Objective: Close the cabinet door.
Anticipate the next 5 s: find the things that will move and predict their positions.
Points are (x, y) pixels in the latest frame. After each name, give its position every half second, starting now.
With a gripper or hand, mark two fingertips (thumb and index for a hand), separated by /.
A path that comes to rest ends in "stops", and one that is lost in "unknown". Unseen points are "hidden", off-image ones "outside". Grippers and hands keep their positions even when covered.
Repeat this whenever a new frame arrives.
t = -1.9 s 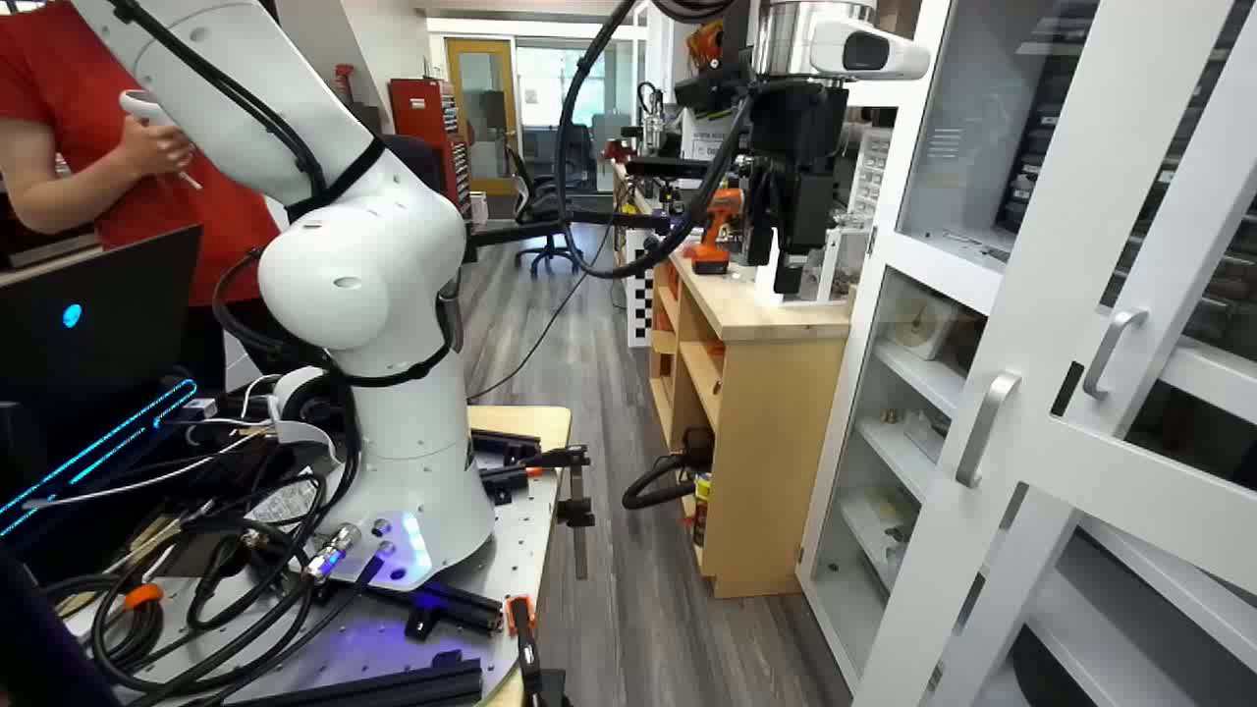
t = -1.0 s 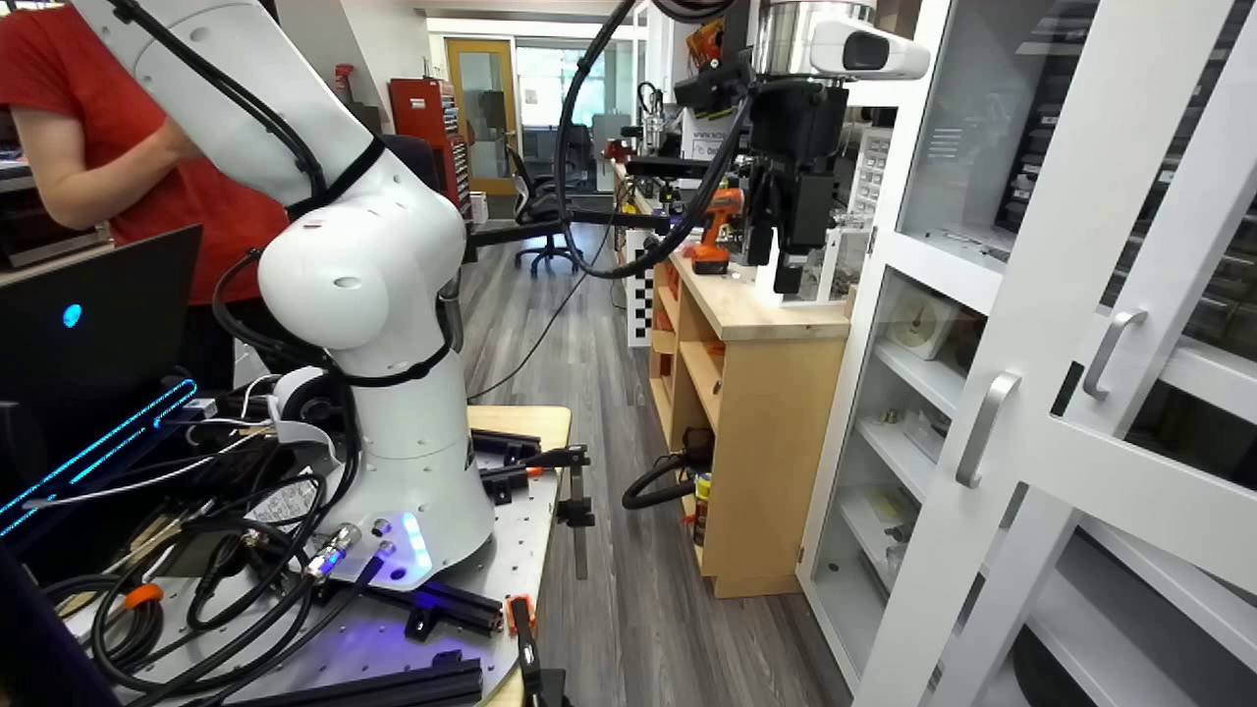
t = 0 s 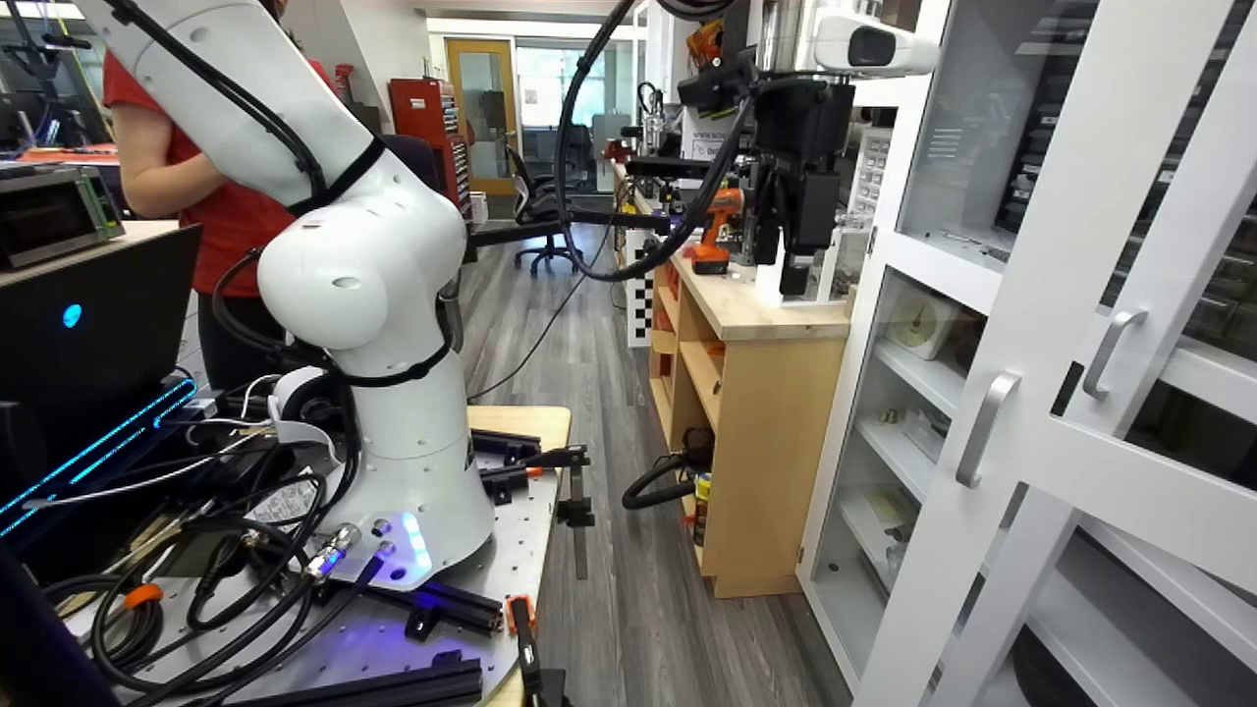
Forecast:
operator's hand: outside outside outside (270, 177)/(296, 188) (255, 174)/(281, 185) (264, 186)/(290, 199) (281, 202)/(302, 212) outside outside outside outside
gripper: (793, 293)/(767, 267) (816, 293)/(790, 264) (837, 296)/(805, 266) (867, 325)/(824, 291) (917, 336)/(856, 300) (972, 354)/(887, 312) (977, 403)/(890, 348) (996, 423)/(905, 366) (1035, 423)/(934, 367) (1039, 440)/(956, 393) (1018, 424)/(983, 406)

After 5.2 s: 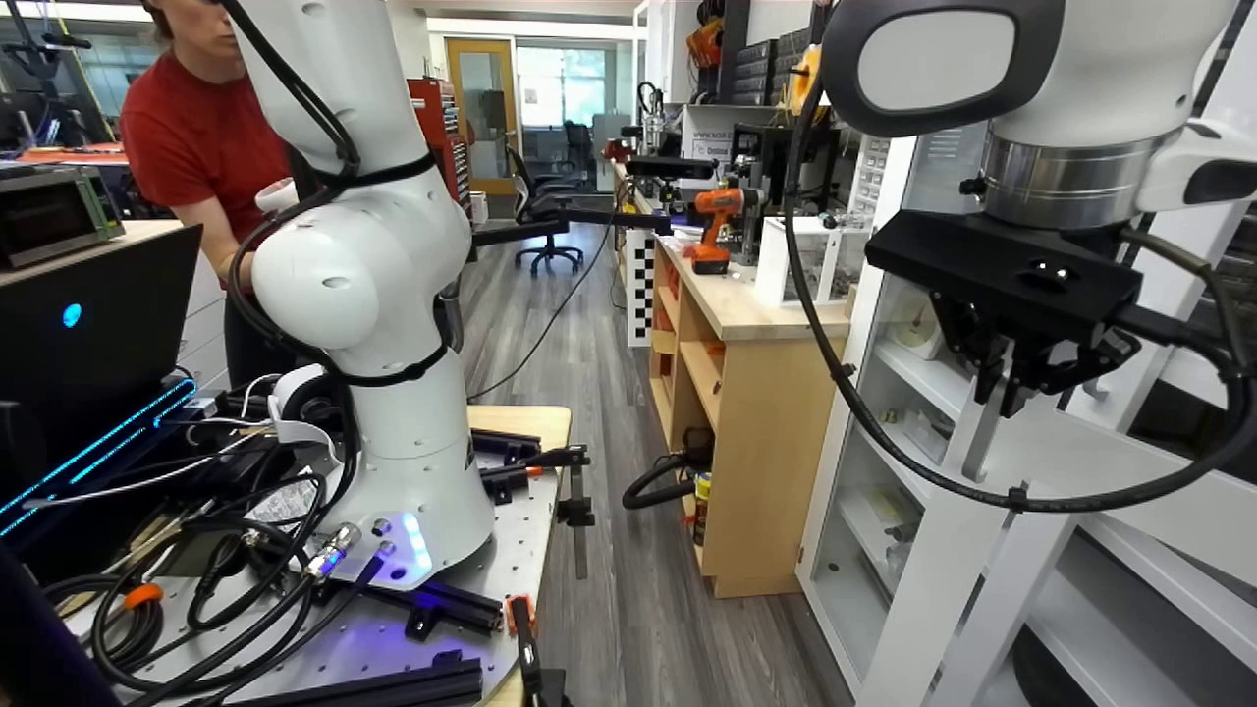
white glass-paneled cabinet door: (1108, 424) (1111, 428) (1120, 436) (1128, 445) (1142, 464) (1152, 478) (1162, 494) (1169, 504) stops
gripper: (1007, 413)/(988, 403) (1013, 409)/(994, 400) (1030, 399)/(1011, 390) (1054, 388)/(1037, 380) (1081, 379)/(1064, 371) (1102, 374)/(1085, 366) (1136, 365)/(1120, 358) (1193, 319)/(1176, 313) (1206, 314)/(1189, 308) (1203, 315)/(1184, 308) (1219, 332)/(1155, 310)

